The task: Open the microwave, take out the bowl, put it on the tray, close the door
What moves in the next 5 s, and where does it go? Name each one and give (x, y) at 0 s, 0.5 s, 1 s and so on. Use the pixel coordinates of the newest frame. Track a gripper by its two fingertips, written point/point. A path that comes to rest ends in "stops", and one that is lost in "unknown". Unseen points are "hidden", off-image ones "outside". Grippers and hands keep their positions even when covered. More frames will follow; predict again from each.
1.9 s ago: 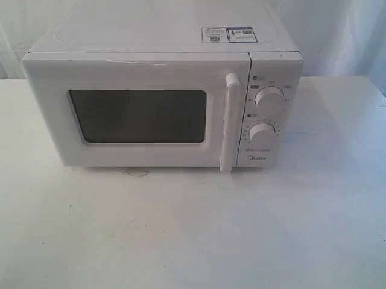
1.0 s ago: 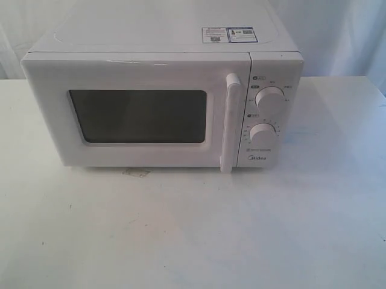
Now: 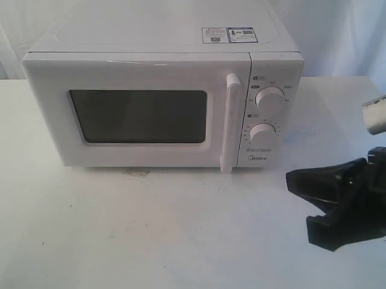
robot's right gripper: (288, 184)/(288, 184) (242, 152)/(242, 152) (227, 131)/(227, 131) (235, 114)/(236, 111) (227, 121)/(242, 97) (226, 121)/(243, 98) (212, 124)/(227, 103) (205, 126)/(221, 109) (205, 120)/(221, 108) (207, 114)/(222, 108) (212, 110)/(224, 108)

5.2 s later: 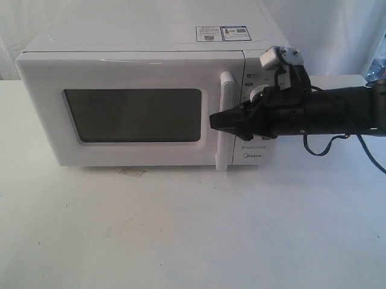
robot's right gripper: (210, 123)/(225, 118) (209, 123)/(225, 116) (210, 96)/(228, 89) (212, 97)/(228, 91) (214, 98)/(224, 95) (210, 99)/(218, 97) (205, 102)/(213, 99) (202, 105)/(210, 101) (200, 104)/(209, 100) (200, 110)/(208, 105) (199, 116)/(207, 110)

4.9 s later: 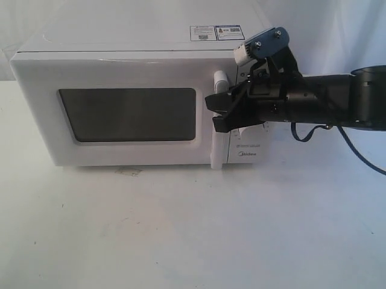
white microwave door: (128, 107) (130, 108) (134, 109) (125, 124) (111, 144) (81, 175) (31, 178) stops
robot's right gripper: (199, 116)/(207, 110) (200, 115)/(209, 109) (208, 120)/(217, 114) (182, 154)/(186, 148) (177, 176)/(190, 153) (185, 199)/(198, 160) (204, 185)/(222, 158) (173, 158)/(192, 140) (198, 179)/(216, 158) (182, 187)/(197, 157) (141, 158)/(152, 128)

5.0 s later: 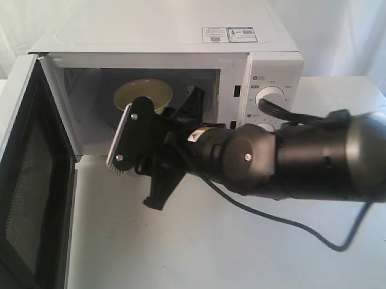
robot's right gripper: (141, 158)/(152, 128) (162, 140)/(168, 114) (155, 157)/(162, 131) (135, 164)/(137, 137) (143, 159)/(139, 132) (137, 136)/(135, 111) (136, 131)/(135, 107) (139, 127)/(138, 104) (138, 126)/(139, 104) (137, 124)/(137, 119) (129, 139)/(129, 135)

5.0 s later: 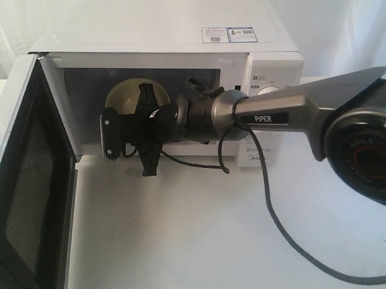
cream bowl: (138, 103) (130, 120) (180, 166) (268, 184) (299, 227) (300, 240) stops
robot's right gripper: (130, 136)/(130, 132) (121, 154)/(121, 149) (185, 220)/(185, 214) (250, 226)/(251, 220) (275, 255)/(277, 250) (275, 267)/(277, 262) (267, 278)/(275, 256) (253, 251)/(264, 228) (241, 159)/(261, 140) (217, 205)/(217, 204) (232, 278)/(232, 278)

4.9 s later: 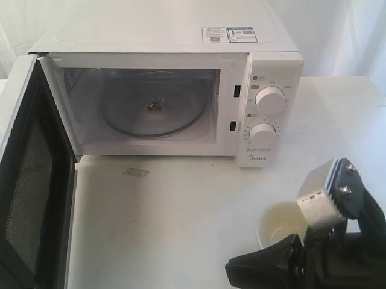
white microwave door: (34, 178) (34, 178) (34, 178) (34, 178) (34, 178) (42, 179) (87, 177) (130, 145) (143, 124) (142, 121) (141, 117)
robot's left gripper: outside outside outside outside outside outside (30, 121)/(32, 121) (85, 87)/(87, 87) (107, 62)/(109, 62) (109, 59)/(111, 59) (99, 41)/(102, 41)
robot's right gripper: (229, 276)/(229, 275) (235, 274)/(235, 274) (231, 278)/(231, 278) (226, 288)/(226, 288) (226, 288)/(226, 288) (226, 288)/(226, 288) (244, 230)/(244, 230) (247, 227)/(247, 227) (250, 227)/(250, 226) (252, 221)/(252, 221) (223, 229)/(223, 229)

